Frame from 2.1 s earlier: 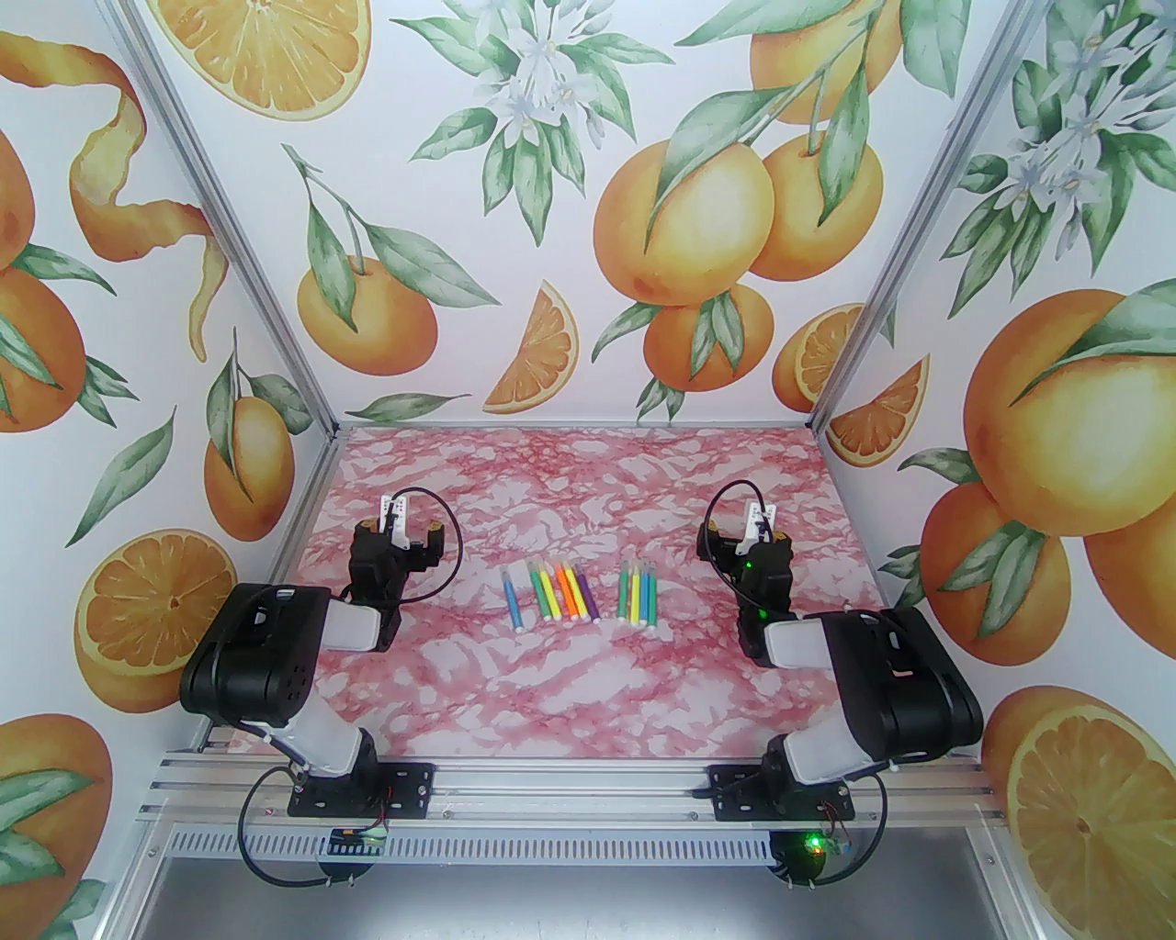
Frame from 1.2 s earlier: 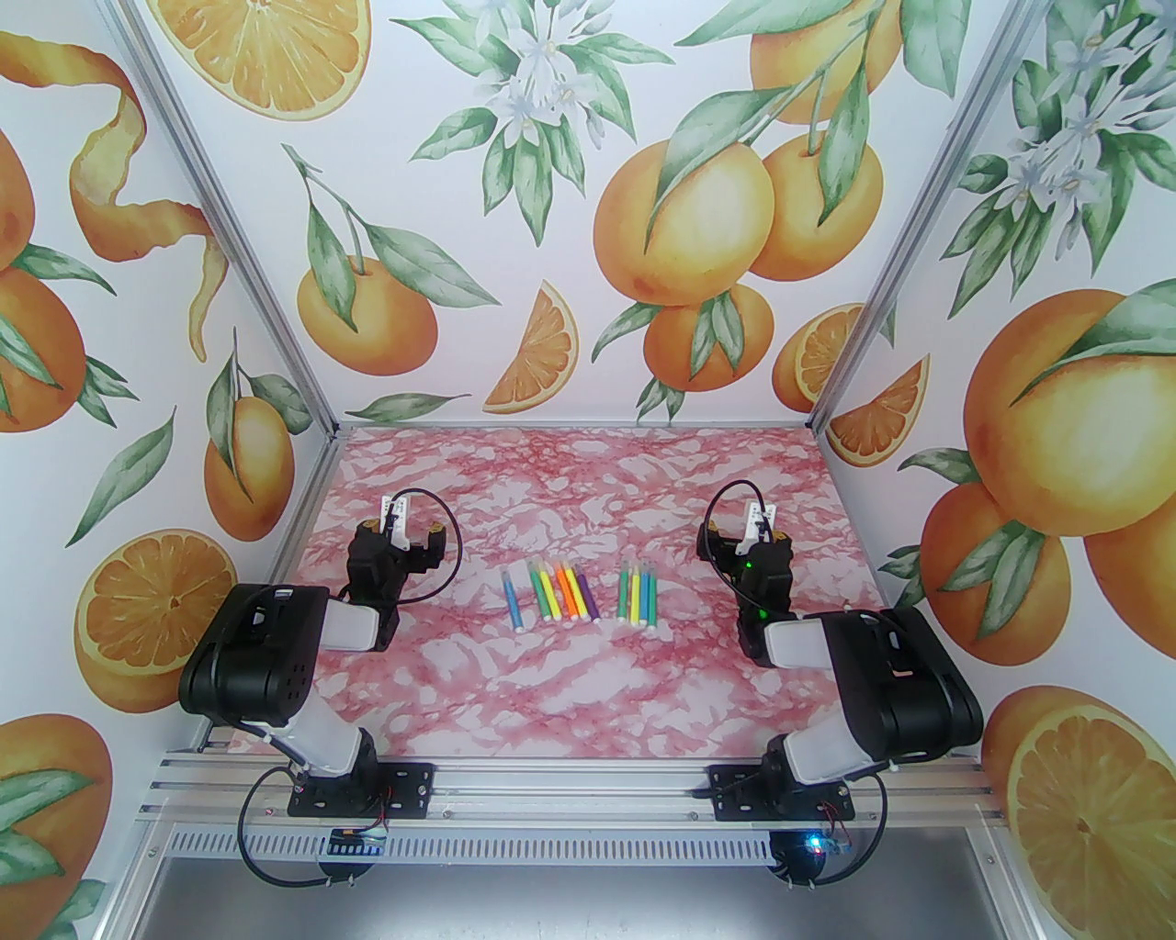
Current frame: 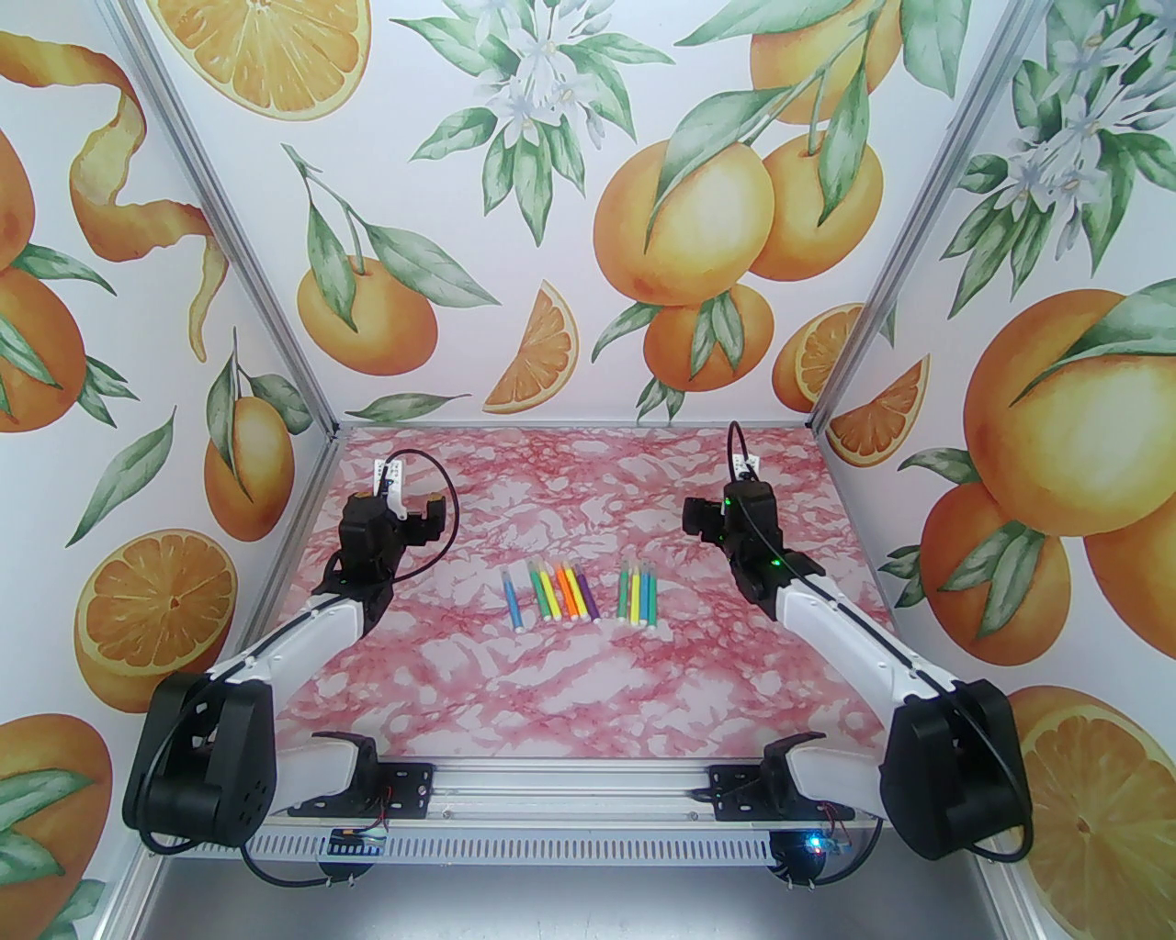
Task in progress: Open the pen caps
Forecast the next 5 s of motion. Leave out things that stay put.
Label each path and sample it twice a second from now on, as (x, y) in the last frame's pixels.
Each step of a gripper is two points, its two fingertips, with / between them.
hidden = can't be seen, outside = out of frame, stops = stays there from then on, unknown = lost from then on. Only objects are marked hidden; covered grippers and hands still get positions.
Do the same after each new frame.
teal green marker: (652, 598) (652, 598) (652, 598) (652, 598) (652, 598) (656, 598) (660, 600) (663, 600) (656, 580) (639, 552) (597, 548)
clear cap of teal marker: (652, 571) (652, 571) hidden (652, 571) (652, 571) (655, 571) (657, 571) (658, 571) (650, 551) (630, 523) (582, 520)
left gripper: (435, 496)/(362, 492) (443, 501)/(369, 496) (456, 503)/(423, 509) (454, 505)/(426, 514) (454, 505)/(426, 514) (454, 506)/(426, 515) (454, 508)/(426, 517) (457, 506)/(428, 516) (468, 503)/(439, 515) (485, 502)/(459, 516) (511, 507)/(494, 519)
right gripper: (691, 503)/(759, 509) (667, 547)/(719, 553) (643, 578)/(673, 582) (645, 591)/(669, 593) (646, 596)/(670, 598) (651, 599)/(671, 600) (656, 603)/(670, 601) (658, 604)/(669, 602) (651, 586)/(662, 584) (634, 562)/(645, 559) (595, 560)/(605, 556)

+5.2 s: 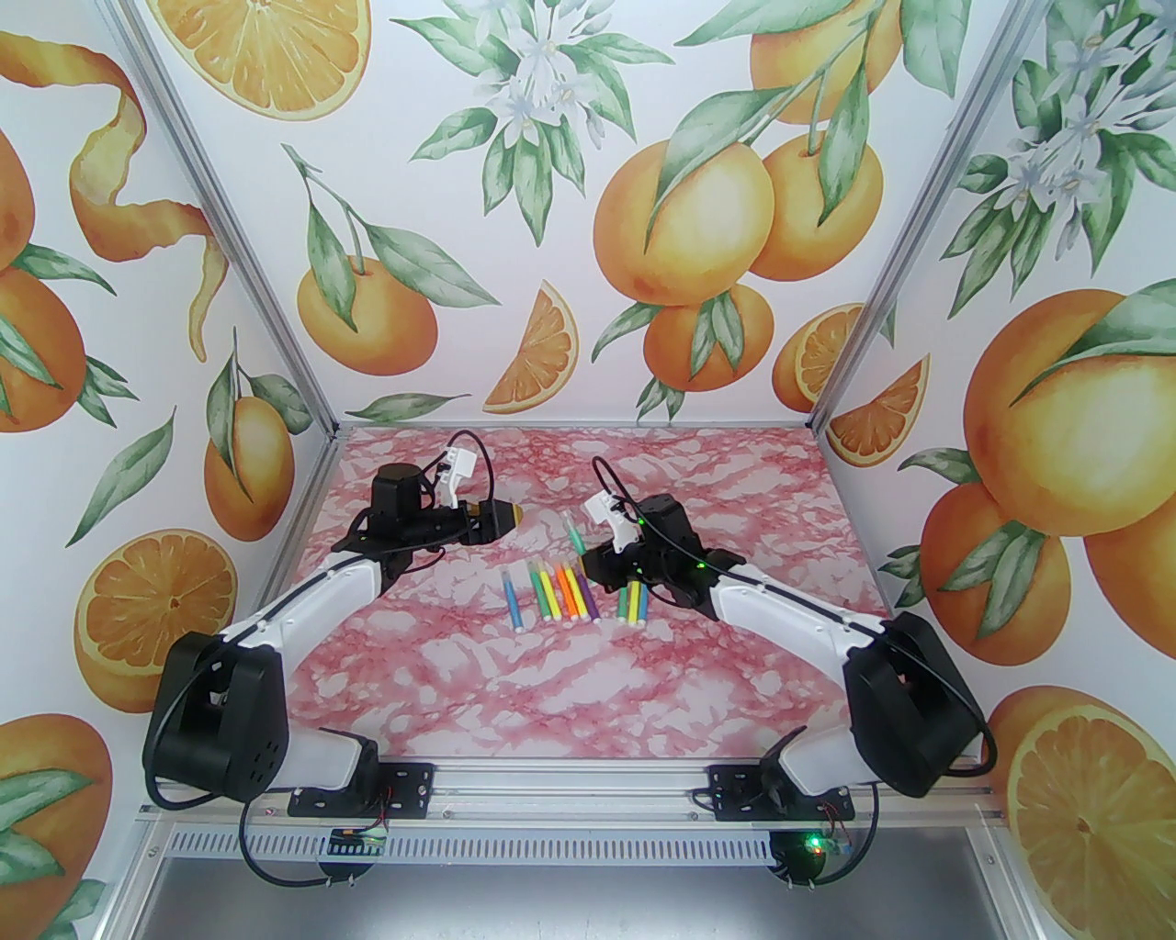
teal green marker: (582, 547) (572, 549) (562, 552) (559, 552) (559, 551) (560, 552) (560, 553) (560, 553) (561, 553) (562, 556) (574, 590)
clear cap of teal marker: (566, 520) (557, 521) (547, 523) (544, 522) (544, 521) (545, 521) (546, 521) (545, 521) (543, 523) (539, 528) (505, 497)
left gripper: (520, 509)/(505, 520) (532, 511)/(519, 520) (544, 513)/(533, 521) (549, 514)/(538, 521) (550, 515)/(542, 522) (552, 517)/(546, 523) (553, 518)/(549, 523) (552, 517)/(549, 523) (550, 517)/(546, 523) (547, 522)/(543, 528) (511, 492)/(507, 498)
right gripper: (582, 560)/(592, 554) (572, 562)/(582, 555) (562, 563)/(571, 556) (559, 563)/(568, 555) (558, 562)/(568, 555) (557, 564)/(568, 557) (557, 566)/(568, 558) (559, 566)/(568, 558) (561, 566)/(570, 559) (562, 567)/(571, 560) (574, 599)/(584, 592)

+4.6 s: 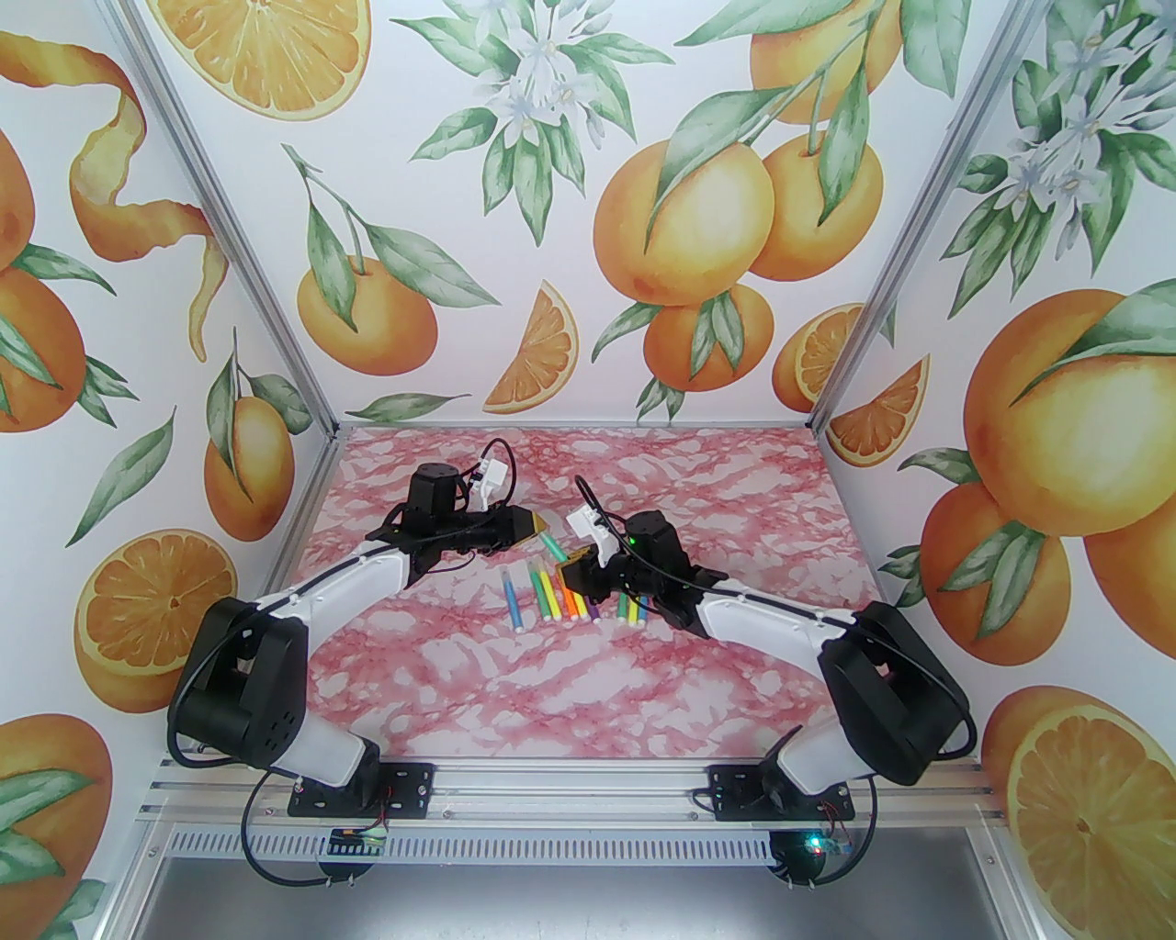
teal green marker: (562, 556) (579, 602) (616, 556) (646, 551) (676, 546) (704, 540) (710, 542) stops
clear cap of teal marker: (538, 529) (493, 485) (467, 492) hidden hidden hidden hidden hidden hidden hidden hidden
left gripper: (546, 523)/(542, 529) (498, 481)/(494, 487) (469, 490)/(463, 494) (464, 508)/(458, 511) (459, 526)/(454, 528) (456, 536)/(450, 538) (442, 527)/(437, 529) (434, 521)/(428, 523) (438, 521)/(424, 523) stops
right gripper: (562, 567)/(571, 560) (579, 611)/(588, 604) (614, 569)/(625, 564) (643, 561)/(654, 557) (671, 553)/(682, 551) (698, 545)/(709, 543) (704, 547)/(715, 547) (706, 547)/(717, 547) (706, 547)/(719, 547) stops

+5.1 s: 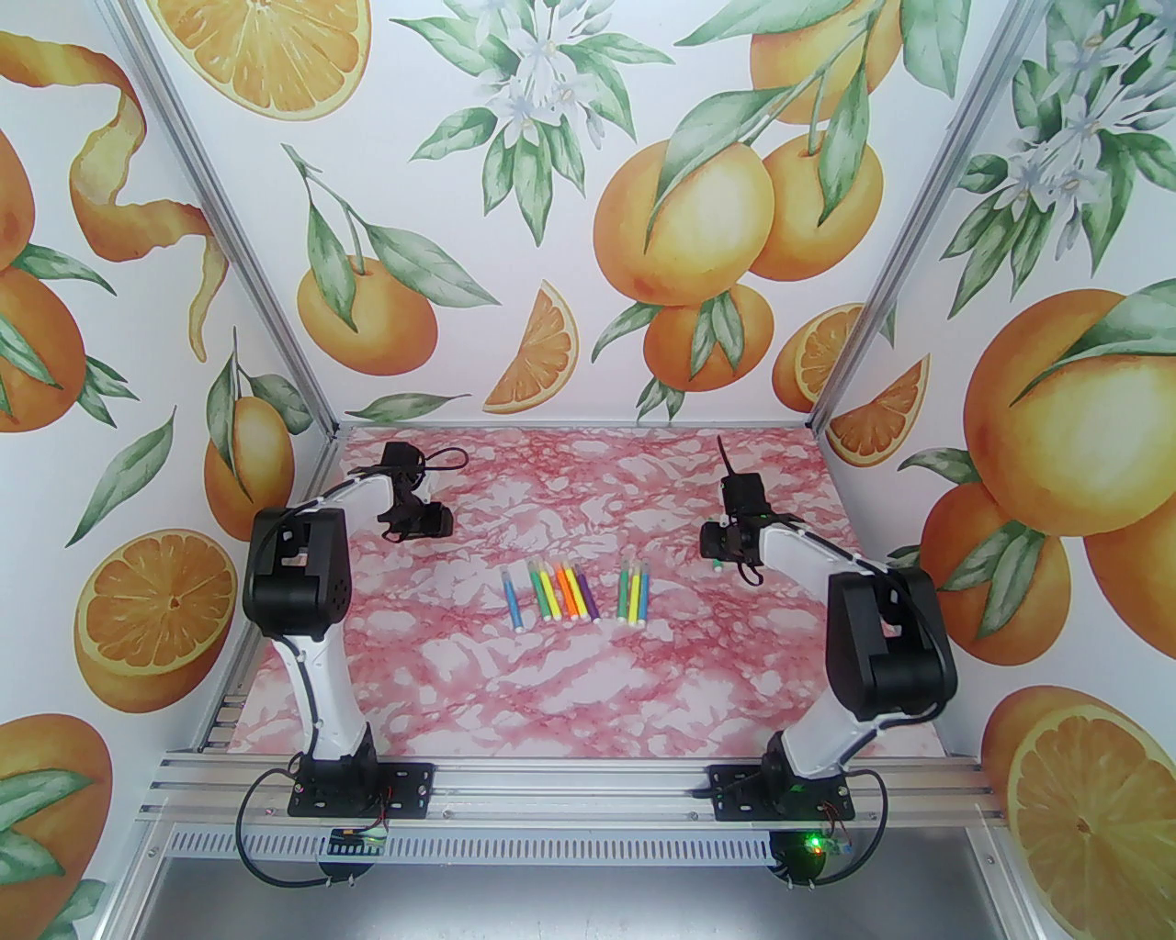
blue marker: (643, 595) (643, 595) (643, 595) (643, 595) (645, 595) (648, 595) (652, 594) (646, 588) (624, 564) (596, 550) (576, 550)
clear cap of blue marker: (645, 567) (645, 567) (645, 567) (645, 567) (645, 567) (645, 567) (645, 567) hidden (606, 525) (582, 521) (561, 520)
left gripper: (443, 520)/(415, 521) (443, 501)/(412, 503) (448, 499)/(417, 507) (454, 504)/(423, 514) (454, 505)/(423, 516) (453, 505)/(422, 516) (452, 504)/(421, 514) (464, 507)/(436, 516) (496, 509)/(475, 519) (530, 510)/(516, 520) (551, 511)/(542, 520)
right gripper: (704, 542)/(728, 543) (680, 536)/(709, 538) (656, 569)/(684, 571) (641, 589)/(665, 591) (638, 597)/(660, 599) (640, 600)/(661, 600) (645, 598)/(660, 596) (641, 593)/(652, 591) (620, 572)/(631, 569) (593, 559)/(603, 553) (574, 559)/(583, 551)

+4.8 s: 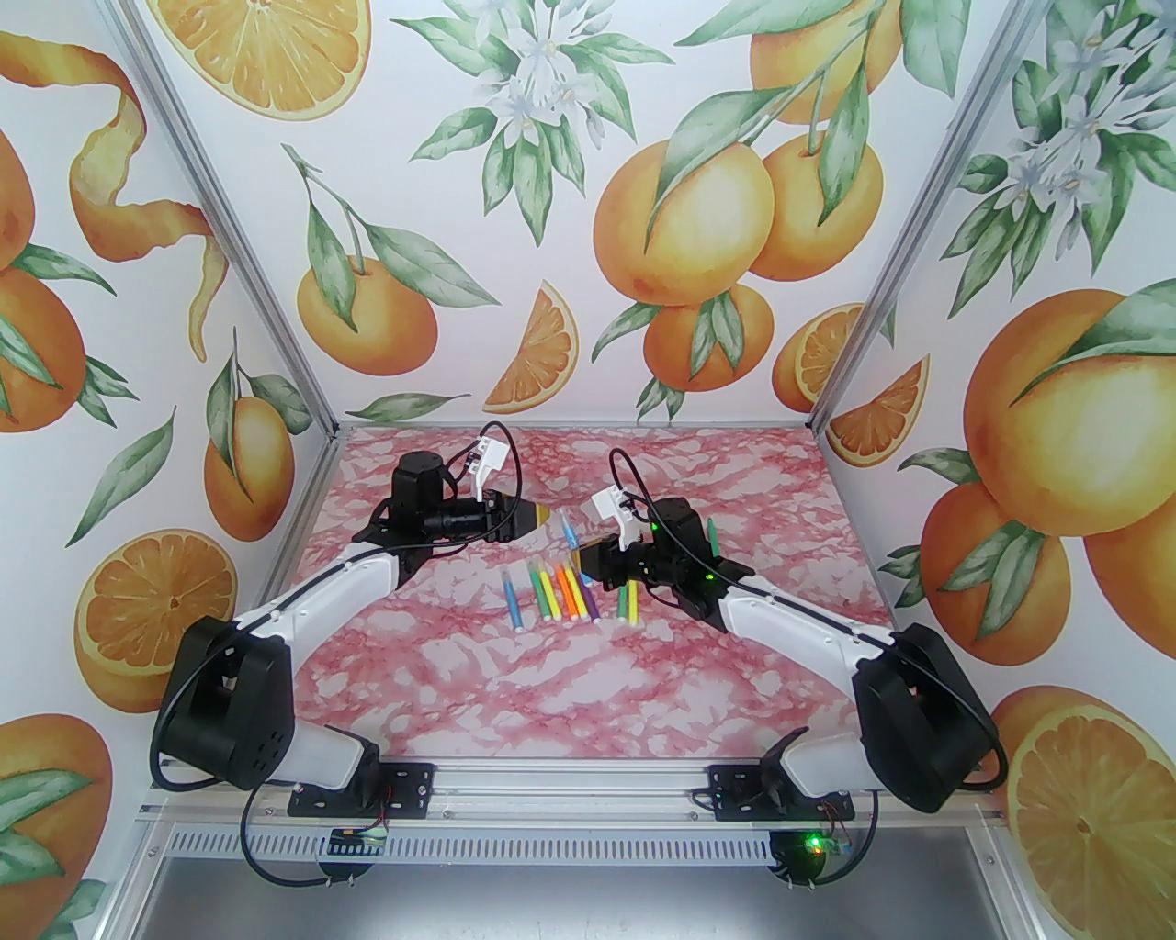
blue marker: (579, 549) (571, 551) (570, 551) (570, 552) (571, 552) (573, 551) (575, 549) (573, 549) (582, 589) (599, 578) (659, 541)
clear cap of blue marker: (564, 520) (556, 521) (557, 521) (558, 521) (560, 521) (562, 520) (562, 518) (557, 518) (505, 472) (480, 479) hidden
left gripper: (548, 510)/(538, 520) (557, 512)/(548, 521) (564, 516)/(555, 523) (566, 517)/(559, 523) (567, 518)/(563, 523) (570, 514)/(566, 520) (570, 512)/(566, 518) (564, 512)/(560, 518) (511, 468)/(507, 474) (482, 477)/(478, 481) (446, 508)/(441, 510)
right gripper: (577, 558)/(586, 551) (569, 560)/(578, 552) (568, 560)/(577, 553) (568, 561)/(578, 553) (568, 562)/(579, 554) (570, 562)/(581, 554) (571, 562)/(582, 554) (573, 562)/(582, 554) (582, 600)/(592, 593) (597, 589)/(608, 584) (655, 554)/(666, 550)

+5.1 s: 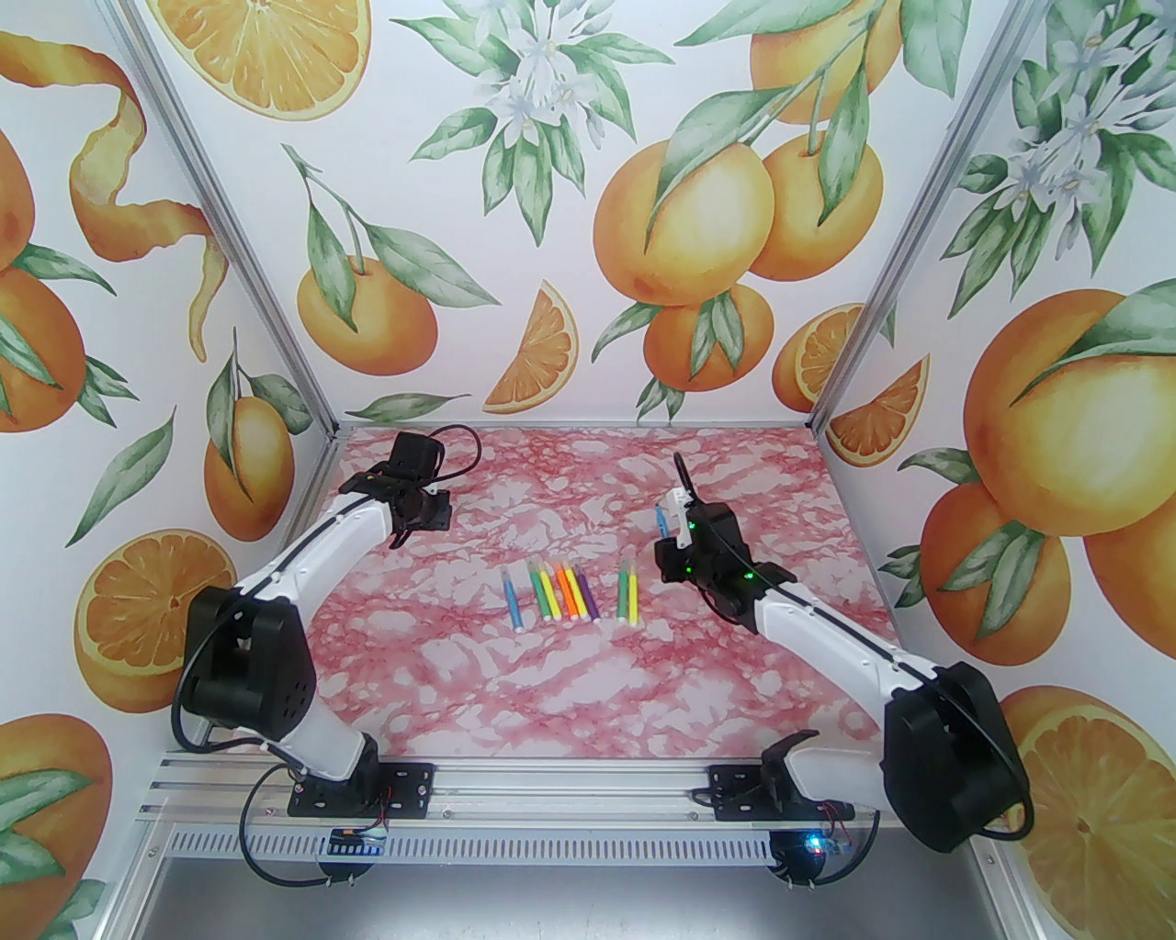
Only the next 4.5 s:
blue marker: (667, 536) (697, 541) (727, 547) (732, 550) stops
left gripper: (441, 512)/(435, 514) (423, 521)/(418, 523) (405, 530)/(400, 532) (406, 527)/(400, 529) (407, 523)/(402, 525) (411, 521)/(400, 523) (419, 521)/(396, 523) (428, 515)/(396, 517) (435, 493)/(402, 495) (441, 490)/(409, 494)
right gripper: (663, 549)/(674, 545) (693, 550)/(704, 548) (722, 551)/(733, 551) (726, 553)/(737, 553) (728, 555)/(739, 555) (729, 556)/(741, 556) (728, 556)/(741, 556) (724, 556)/(744, 556) (722, 541)/(748, 543) (686, 540)/(715, 542)

